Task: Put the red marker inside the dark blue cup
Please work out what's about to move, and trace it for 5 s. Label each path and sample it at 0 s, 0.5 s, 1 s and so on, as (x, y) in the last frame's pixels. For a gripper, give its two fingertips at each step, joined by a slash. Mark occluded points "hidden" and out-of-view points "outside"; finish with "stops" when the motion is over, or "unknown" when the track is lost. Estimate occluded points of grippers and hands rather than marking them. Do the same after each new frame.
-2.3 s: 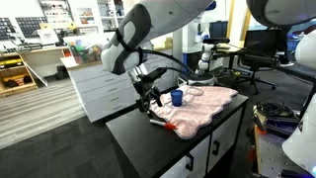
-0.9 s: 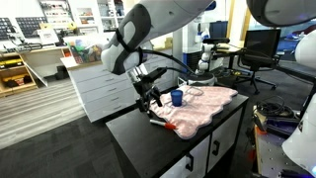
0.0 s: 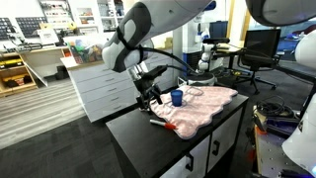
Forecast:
gripper: (161, 104)/(153, 113) (160, 102)/(152, 112) (160, 101)/(152, 111) (160, 102)/(151, 112) (163, 101)/(154, 111) (165, 103)/(157, 113) (163, 104)/(155, 114) (162, 109)/(156, 120) (160, 111)/(154, 122) (157, 113)/(152, 123) (157, 114)/(152, 125)

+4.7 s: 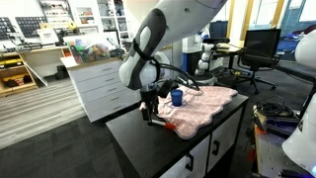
red marker: (163, 124) (163, 124) (163, 124) (163, 121) (162, 118) (159, 113) (158, 105) (154, 96) (151, 87) (152, 81) (156, 76)
gripper: (157, 113)/(152, 124) (158, 115)/(153, 125) (158, 118)/(154, 125) (156, 119)/(155, 121) (156, 117)/(155, 119) (152, 110)/(150, 111) (150, 102)/(149, 104) (147, 91)/(145, 92) (144, 80)/(142, 82) (144, 72)/(142, 74) (149, 68)/(148, 69)

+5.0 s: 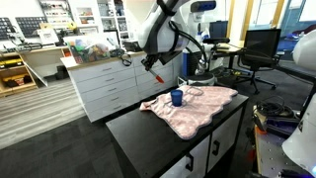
red marker: (156, 76) (159, 74) (163, 72) (165, 72) (166, 71) (166, 72) (167, 72) (165, 68) (162, 63) (161, 62) (163, 65)
gripper: (149, 68)/(148, 69) (153, 65)/(151, 66) (158, 63)/(156, 64) (160, 63)/(158, 64) (159, 62)/(157, 63) (160, 63)/(158, 64) (161, 63)/(160, 65) (159, 60)/(158, 61) (154, 53)/(152, 54) (155, 53)/(154, 54) (158, 56)/(156, 57)

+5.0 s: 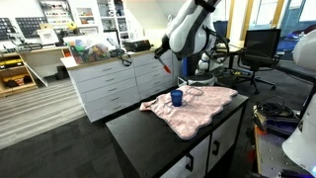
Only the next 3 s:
red marker: (163, 65) (166, 68) (169, 76) (174, 87) (175, 94) stops
gripper: (158, 56)/(156, 57) (161, 60)/(159, 61) (165, 66)/(163, 67) (173, 77)/(170, 78) (178, 79)/(169, 83) (181, 65)/(167, 70) (180, 66)/(167, 71)

